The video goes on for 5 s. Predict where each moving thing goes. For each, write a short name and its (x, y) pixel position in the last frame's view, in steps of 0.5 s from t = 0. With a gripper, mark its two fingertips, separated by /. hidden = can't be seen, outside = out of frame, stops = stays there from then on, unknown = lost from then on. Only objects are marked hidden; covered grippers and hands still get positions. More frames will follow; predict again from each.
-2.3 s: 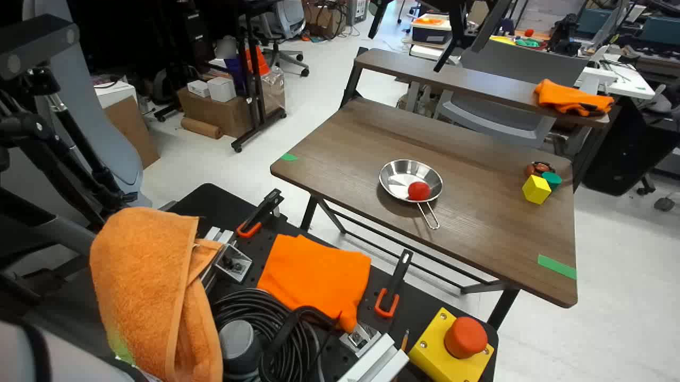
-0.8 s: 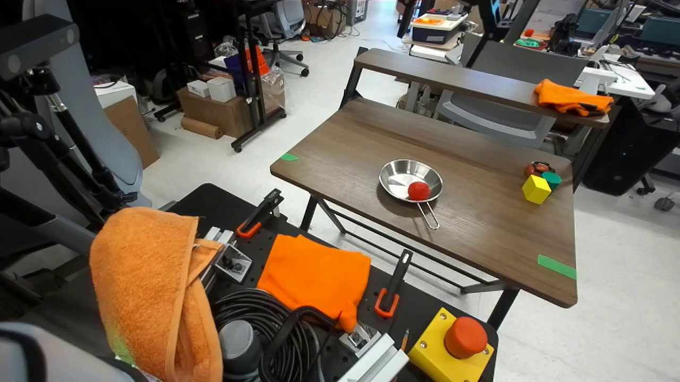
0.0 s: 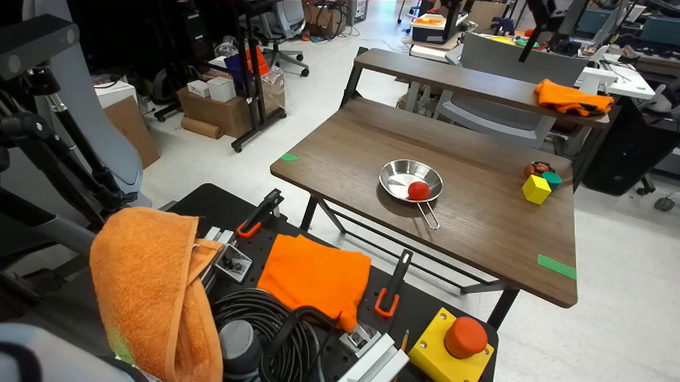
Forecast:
gripper: (520, 57)/(451, 39) (539, 55)/(467, 37) stops

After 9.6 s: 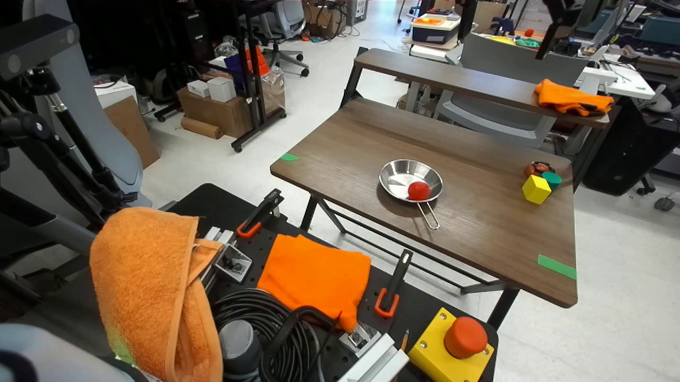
gripper: (539, 55)/(467, 37) (539, 55)/(467, 37) (539, 55)/(467, 37) (539, 55)/(467, 37) (539, 55)/(467, 37) (539, 55)/(467, 37) (539, 55)/(467, 37) (539, 55)/(467, 37) (536, 63)/(465, 45) (558, 108)/(493, 80) (548, 104)/(482, 88)

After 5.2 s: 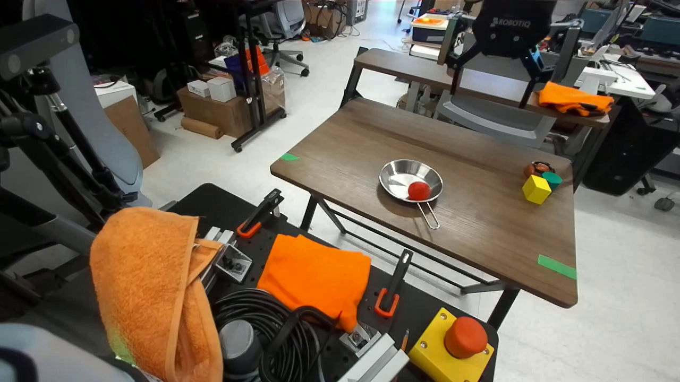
gripper: (518, 106)/(456, 94) (486, 133)/(429, 127) (487, 155)/(432, 151) (510, 154)/(454, 151) (486, 165)/(437, 156) (451, 158)/(406, 148) (448, 167)/(402, 157) (451, 188)/(405, 176) (464, 195)/(417, 187) (453, 186)/(408, 183) (436, 184)/(393, 178)

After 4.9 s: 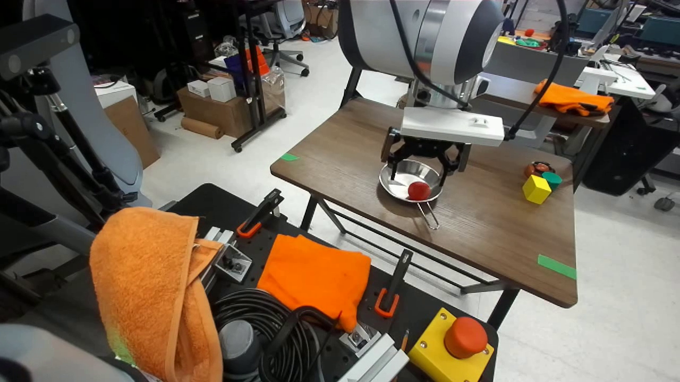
gripper: (437, 183)/(394, 178) (437, 187)/(394, 182) (450, 186)/(406, 185) (456, 197)/(413, 199) (461, 190)/(418, 194) (444, 184)/(402, 185) (432, 183)/(391, 182) (436, 187)/(395, 184) (446, 195)/(404, 193) (443, 196)/(402, 195) (437, 191)/(397, 191)

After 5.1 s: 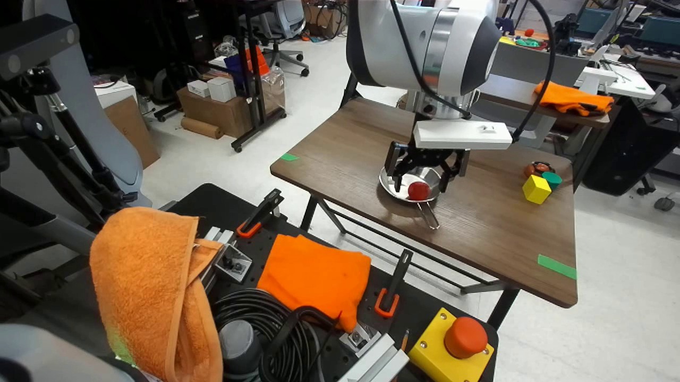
gripper: (438, 190)/(398, 190) (439, 187)/(402, 188) (431, 187)/(414, 187) (430, 181)/(421, 182) (432, 182)/(419, 182) (441, 186)/(406, 186) (442, 194)/(402, 194) (445, 195)/(404, 195) (439, 197)/(410, 197) (434, 197)/(414, 197) (434, 192)/(413, 192)

